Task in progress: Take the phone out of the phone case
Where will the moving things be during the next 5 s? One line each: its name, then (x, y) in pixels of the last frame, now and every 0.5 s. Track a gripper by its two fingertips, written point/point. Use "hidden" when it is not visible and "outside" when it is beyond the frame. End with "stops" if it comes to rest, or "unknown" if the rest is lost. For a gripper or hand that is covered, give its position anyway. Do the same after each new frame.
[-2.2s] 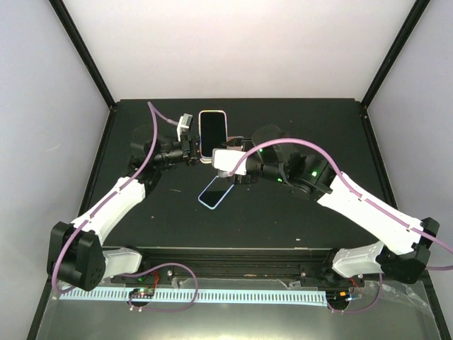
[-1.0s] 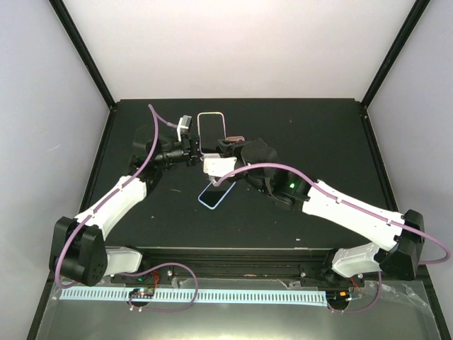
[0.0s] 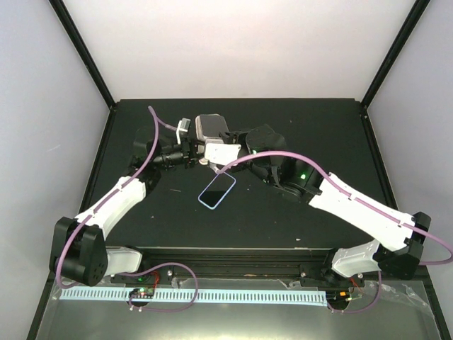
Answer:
beige phone case: (210, 140) (207, 140) (206, 141) (205, 141) (205, 145) (209, 139) (213, 144) (214, 148) (218, 152) stops
gold-edged phone: (215, 138) (231, 141) (265, 146) (275, 154) (276, 153) (279, 148) (278, 149) (278, 150) (278, 150) (278, 151) (281, 144)
robot's left gripper: (216, 148)/(216, 147) (213, 149)/(213, 148) (211, 149)/(212, 148) (210, 150)/(211, 149) (208, 153)/(209, 152) (211, 148)/(213, 147) (215, 153)/(216, 152) (216, 156)/(218, 155) (219, 161)/(221, 159) (209, 161)/(221, 155) (197, 160)/(212, 155)
robot's right gripper: (221, 135)/(221, 134) (238, 135)/(238, 133) (273, 142)/(274, 140) (285, 156)/(286, 155) (284, 151)/(284, 150) (284, 144)/(284, 143) (285, 146)/(285, 144) (285, 146)/(285, 145) (285, 146)/(285, 145) (285, 147)/(285, 145) (287, 140)/(287, 139)

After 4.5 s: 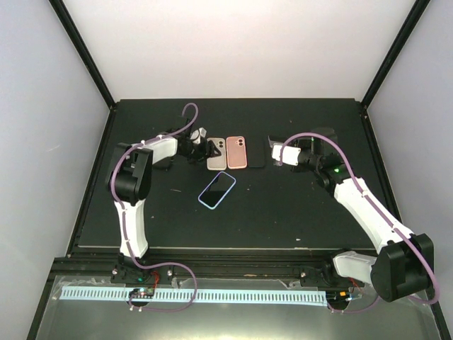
gold-edged phone: (278, 151) (282, 144) (274, 138) (249, 135) (231, 143) (225, 149) (224, 149) (222, 148) (222, 149) (223, 150) (227, 153)
robot's left gripper: (208, 161)/(220, 155) (197, 159)/(212, 154) (203, 144)/(214, 138) (203, 134)/(209, 131) (208, 138)/(210, 130) (213, 138)/(213, 133) (219, 138)/(219, 137) (216, 137)/(216, 136) (218, 137)/(218, 137) (219, 138)/(219, 138) (224, 141)/(224, 141)
robot's right gripper: (285, 147)/(285, 146) (287, 140)/(288, 138) (280, 138)/(281, 136) (259, 145)/(259, 144) (240, 155)/(240, 154) (234, 160)/(234, 159) (236, 165)/(235, 158) (253, 165)/(258, 146) (263, 159)/(280, 133) (250, 157)/(256, 146) (241, 146)/(246, 143)

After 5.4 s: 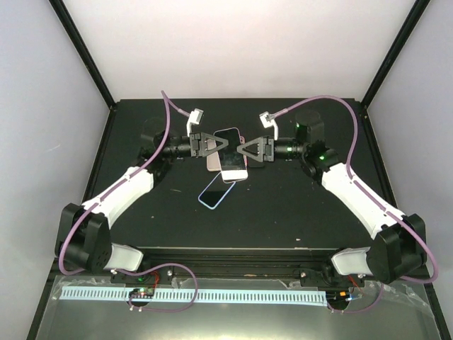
gold-edged phone: (231, 155) (231, 154) (231, 156) (253, 149) (278, 143) (282, 144) (280, 144) (278, 146) (276, 147) stops
robot's left gripper: (227, 143)/(228, 143) (228, 142)/(228, 142) (230, 142)/(230, 141) (225, 138)/(227, 137) (223, 139)/(226, 137) (221, 139)/(226, 139) (217, 138)/(222, 137) (216, 139)/(221, 139) (210, 143)/(220, 142) (194, 152)/(212, 156) (168, 151)/(192, 154)
robot's right gripper: (238, 149)/(240, 148) (238, 149)/(238, 149) (238, 150)/(238, 150) (260, 143)/(260, 143) (288, 135)/(289, 136) (289, 138)/(289, 138) (286, 139)/(287, 140) (281, 141)/(282, 141) (279, 139)/(288, 146) (283, 129)/(297, 135) (290, 124)/(308, 123)

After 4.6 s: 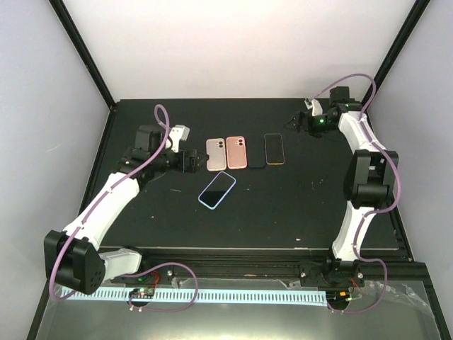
blue phone in black case: hidden (164, 154) (164, 154) (164, 153) (163, 152) (167, 147) (185, 132) (210, 130) (217, 133) (223, 136) (226, 136)
robot's left gripper: (188, 152)/(208, 157) (162, 150)/(187, 152) (150, 154)/(173, 155) (150, 159)/(172, 160) (151, 159)/(170, 161) (153, 161)/(173, 161) (170, 139)/(191, 141) (195, 135)/(216, 143) (202, 136)/(223, 146) (207, 138)/(228, 149) (208, 138)/(229, 150)
robot's right gripper: (284, 126)/(299, 131) (292, 128)/(310, 125) (294, 143)/(314, 137) (296, 142)/(316, 136) (302, 115)/(325, 108) (294, 106)/(311, 107) (257, 114)/(272, 118) (236, 120)/(250, 123) (233, 120)/(245, 122) (234, 117)/(241, 120) (236, 118)/(237, 119)

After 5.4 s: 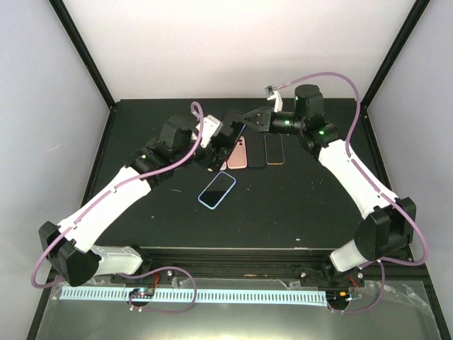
blue phone in black case: (228, 137) (242, 136) (245, 145) (246, 146) (246, 142) (245, 145) (246, 152) stops
robot's left gripper: (207, 134)/(230, 151) (207, 139)/(220, 159) (213, 147)/(220, 164) (214, 147)/(223, 163) (212, 143)/(222, 156) (211, 141)/(219, 151) (208, 144)/(216, 151) (217, 155)/(215, 171) (221, 159)/(221, 174) (219, 154)/(223, 162) (219, 155)/(219, 167)
robot's right gripper: (241, 118)/(242, 118) (259, 117)/(260, 116) (264, 132)/(264, 131) (264, 130)/(264, 129) (265, 129)/(265, 128) (265, 126)/(265, 125) (266, 137)/(265, 135) stops

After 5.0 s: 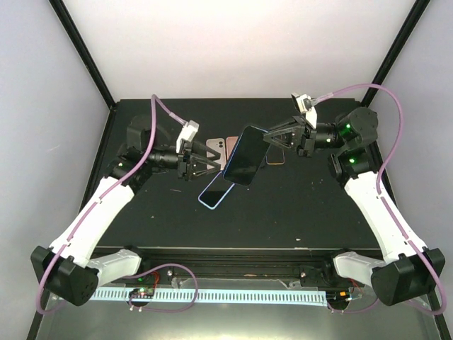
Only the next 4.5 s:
robot's left gripper: (219, 156)/(219, 167) (228, 156)/(226, 168) (234, 160)/(234, 164) (235, 159)/(235, 161) (235, 159)/(235, 160) (231, 153)/(232, 161) (215, 162)/(216, 171) (217, 167)/(217, 176) (216, 163)/(218, 170) (219, 163)/(218, 171)
robot's right gripper: (264, 136)/(263, 135) (258, 141)/(258, 139) (252, 138)/(252, 137) (252, 140)/(251, 137) (249, 143)/(249, 141) (249, 141)/(249, 141) (254, 140)/(253, 139) stops

